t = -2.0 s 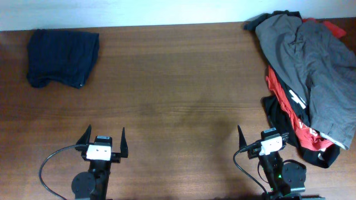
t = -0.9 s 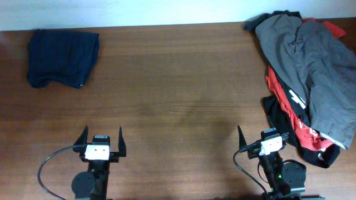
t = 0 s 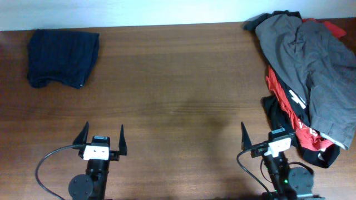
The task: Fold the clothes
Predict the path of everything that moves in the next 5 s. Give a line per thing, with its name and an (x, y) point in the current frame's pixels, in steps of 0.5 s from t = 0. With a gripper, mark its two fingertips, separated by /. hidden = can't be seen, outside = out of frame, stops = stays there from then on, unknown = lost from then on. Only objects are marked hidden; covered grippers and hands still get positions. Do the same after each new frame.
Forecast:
grey shorts: (315, 71) (315, 71) (315, 71) (315, 71) (309, 69) (273, 65) (198, 67) (187, 65) (189, 62) (191, 60) (192, 58)
robot's left gripper: (89, 123)/(121, 126) (85, 85)/(118, 91) (103, 68)/(129, 72) (116, 64)/(140, 69) (124, 61)/(146, 67) (114, 47)/(136, 53) (95, 59)/(118, 62) (102, 70)/(124, 75) (161, 100)/(169, 110) (159, 96)/(166, 105) (158, 103)/(165, 111)
robot's right gripper: (243, 123)/(274, 114) (257, 94)/(293, 83) (248, 60)/(277, 57) (304, 76)/(324, 87) (317, 82)/(317, 82) (265, 38)/(265, 38) (193, 37)/(193, 37) (179, 36)/(202, 32) (216, 57)/(241, 54) (214, 66)/(237, 63) (213, 68)/(236, 66)

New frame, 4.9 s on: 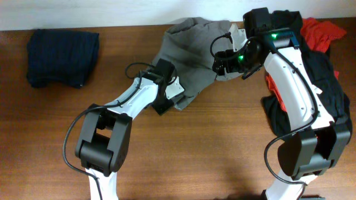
grey shorts: (192, 58) (192, 58) (192, 58) (190, 57) (190, 56) (188, 54) (184, 55) (199, 77) (202, 87) (204, 97) (220, 104)
robot's left gripper: (158, 102)/(165, 110) (160, 105)/(168, 114) (166, 102)/(166, 102) (158, 54)/(158, 54) (156, 53)/(156, 53) (153, 55)/(153, 55) (108, 33)/(108, 33) (97, 51)/(98, 51) (103, 76)/(103, 76) (102, 79)/(104, 79) (116, 75)/(118, 74)
robot's right gripper: (213, 69)/(236, 66) (213, 67)/(236, 65) (212, 68)/(235, 66) (196, 72)/(216, 71) (172, 99)/(190, 101) (175, 99)/(176, 99) (230, 66)/(230, 66) (272, 70)/(272, 70) (266, 73)/(267, 73) (268, 72)/(268, 72) (236, 68)/(237, 68)

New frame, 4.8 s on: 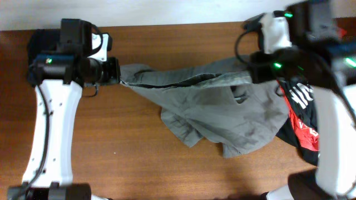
grey shorts: (220, 103) (218, 106) (218, 107) (218, 107) (218, 107) (218, 107) (218, 107) (219, 107) (218, 104) (202, 78) (189, 78)
robot's left gripper: (114, 75)/(116, 75) (113, 64)/(121, 64) (120, 88)/(130, 93) (113, 89)/(123, 95) (118, 92)/(128, 98) (127, 99)/(137, 103) (140, 116)/(148, 113) (141, 114)/(150, 110) (158, 104)/(158, 104) (123, 32)/(123, 32) (96, 60)/(96, 60)
robot's right gripper: (251, 67)/(252, 67) (234, 66)/(234, 66) (234, 66)/(234, 66) (234, 66)/(234, 66) (234, 66)/(234, 66) (234, 66)/(234, 66) (234, 66)/(235, 66) (234, 66)/(235, 66) (235, 66)/(235, 66) (251, 43)/(251, 43) (288, 60)/(288, 60)

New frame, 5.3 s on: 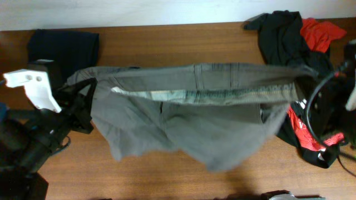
grey shorts: (195, 108) (179, 109) (176, 102) (177, 97) (177, 97) (177, 97) (177, 97) (176, 94) (172, 88) stops
robot's left gripper: (94, 80)/(94, 80) (108, 69)/(108, 69) (139, 42)/(148, 41) (128, 47)/(150, 45) (124, 69)/(146, 68) (117, 51)/(142, 54) (108, 47)/(135, 50) (107, 47)/(133, 50) (107, 47)/(133, 50) (107, 47)/(133, 50) (109, 69)/(135, 70)
robot's right gripper: (299, 79)/(299, 79) (244, 68)/(244, 68) (214, 41)/(222, 39) (208, 45)/(230, 42) (204, 56)/(223, 53) (170, 54)/(182, 36) (173, 64)/(179, 54) (171, 37)/(171, 36) (179, 22)/(179, 22) (188, 42)/(205, 31) (205, 56)/(228, 49)

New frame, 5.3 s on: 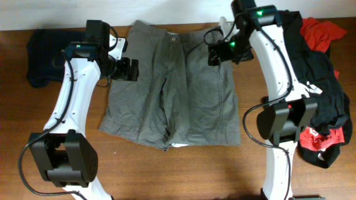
grey shorts: (172, 90) (172, 90) (172, 90) (172, 90) (172, 90) (172, 93) (167, 102) (163, 106) (162, 106) stops
robot's left gripper: (113, 73)/(138, 74) (137, 90)/(137, 90) (141, 76)/(141, 76) (143, 73)/(143, 73) (139, 63)/(139, 63) (136, 55)/(136, 55) (138, 52)/(138, 52) (135, 58)/(138, 58) (125, 56)/(148, 55) (143, 58)/(166, 59) (144, 57)/(166, 59)
robot's right gripper: (211, 63)/(233, 61) (226, 76)/(226, 76) (224, 86)/(224, 86) (226, 90)/(226, 90) (227, 102)/(227, 102) (226, 118)/(226, 118) (210, 148)/(210, 148) (213, 128)/(221, 128) (212, 78)/(232, 75) (221, 72)/(239, 70) (223, 70)/(231, 69)

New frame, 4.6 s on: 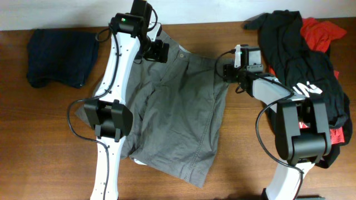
grey shorts: (160, 107) (164, 107) (185, 106) (197, 107) (197, 107) (197, 107) (197, 105) (195, 96) (190, 92) stops
robot's left gripper: (144, 57)/(167, 59) (144, 57)/(166, 59) (148, 55)/(171, 58) (147, 61)/(169, 64) (116, 67)/(139, 71) (121, 82)/(138, 90) (130, 85)/(130, 85) (131, 50)/(131, 50) (120, 50)/(141, 55) (118, 42)/(143, 46) (136, 42)/(162, 49)
robot's right gripper: (224, 69)/(240, 68) (226, 70)/(229, 69) (259, 74)/(260, 74) (265, 92)/(283, 100) (245, 80)/(266, 83) (239, 80)/(260, 82) (239, 79)/(260, 81) (239, 76)/(260, 78) (239, 72)/(260, 74) (247, 67)/(270, 69) (262, 76)/(290, 80)

